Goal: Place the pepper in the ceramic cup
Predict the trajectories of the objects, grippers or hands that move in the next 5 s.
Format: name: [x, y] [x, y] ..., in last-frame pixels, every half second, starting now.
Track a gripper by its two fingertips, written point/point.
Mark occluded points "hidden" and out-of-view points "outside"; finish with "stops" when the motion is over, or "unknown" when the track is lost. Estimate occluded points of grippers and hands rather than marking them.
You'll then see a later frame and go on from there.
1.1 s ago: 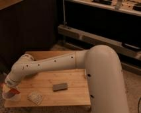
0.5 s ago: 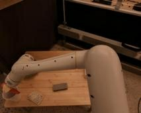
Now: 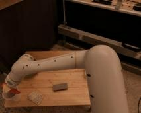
red pepper: [11, 89] [11, 88] [10, 88] [10, 87] [9, 86] [9, 86] [10, 86] [10, 87] [11, 87] [13, 88] [8, 90]
robot's right gripper: [6, 89]/[4, 92] [1, 83]/outside [2, 83]/outside [2, 84]/[1, 86] [4, 85]/[2, 87] [4, 86]/[3, 88] [5, 87]/[4, 88] [6, 87]/[5, 89] [7, 88]/[6, 89] [8, 89]/[7, 90] [6, 89]/[4, 90]

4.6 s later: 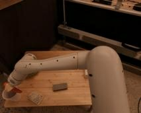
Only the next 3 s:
red pepper: [13, 88] [7, 90] [5, 91] stops
robot's right gripper: [8, 89]/[7, 90] [2, 90]/[0, 91] outside outside outside [1, 87]/outside [5, 82]/outside

